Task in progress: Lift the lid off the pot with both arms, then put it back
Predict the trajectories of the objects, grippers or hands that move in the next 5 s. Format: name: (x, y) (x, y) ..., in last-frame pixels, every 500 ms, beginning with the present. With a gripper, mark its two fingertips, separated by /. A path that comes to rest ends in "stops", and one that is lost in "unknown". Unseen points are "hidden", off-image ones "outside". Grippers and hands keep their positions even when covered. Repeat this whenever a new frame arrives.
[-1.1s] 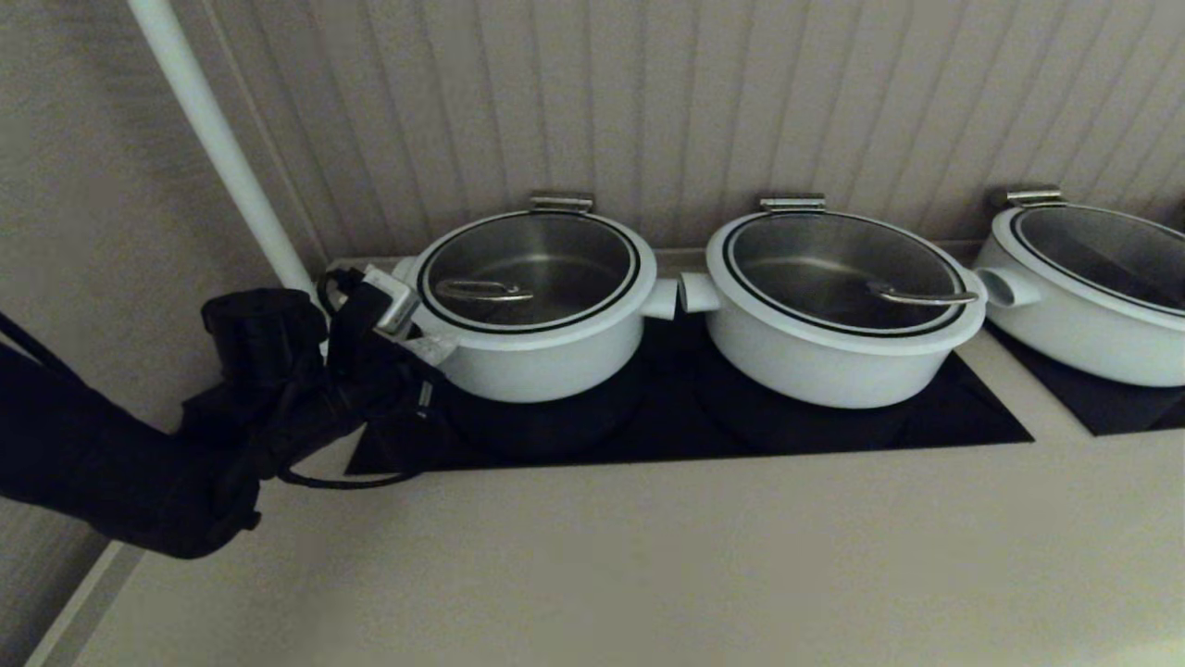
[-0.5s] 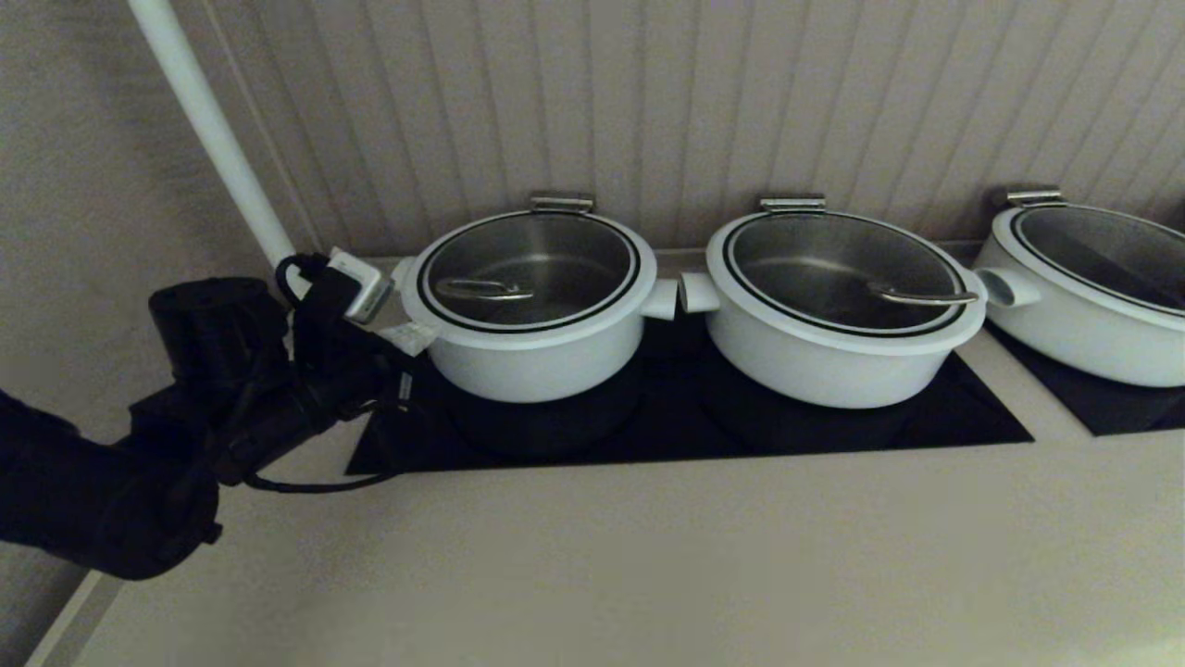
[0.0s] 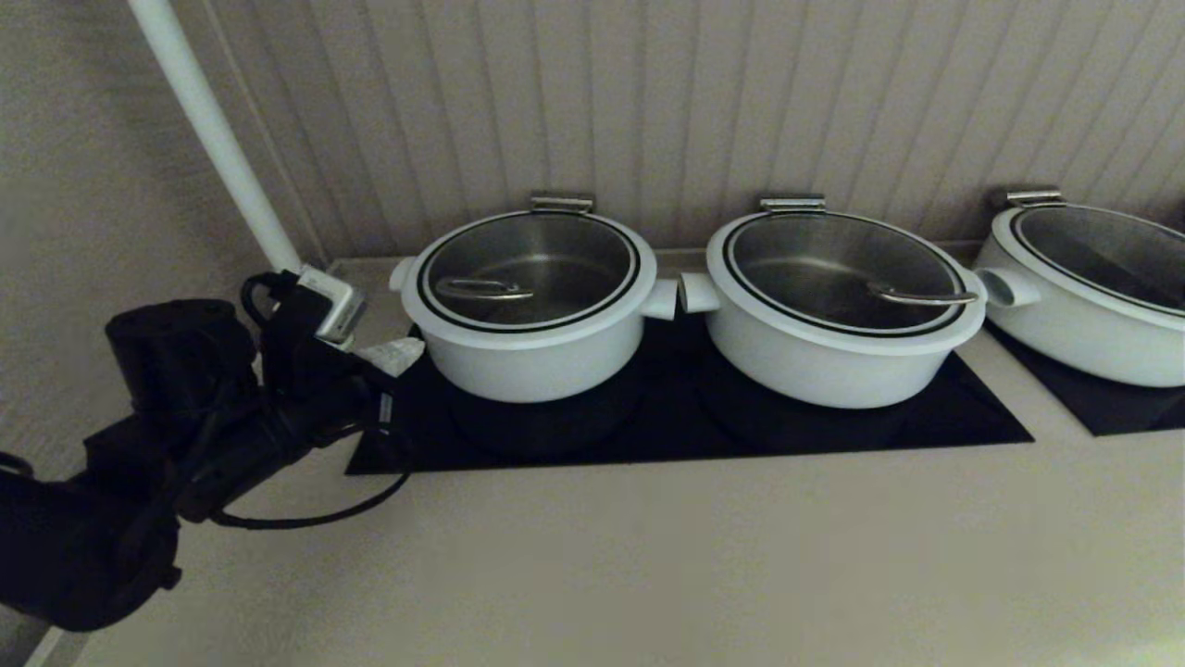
robot's left gripper: (420, 342)/(422, 344) (403, 351)/(406, 352) (382, 382)/(384, 384) (355, 408)/(359, 409) (302, 448)/(306, 449) (273, 487)/(276, 488) (235, 498)/(239, 499) (174, 571)/(179, 572) (101, 628)/(106, 629) outside outside

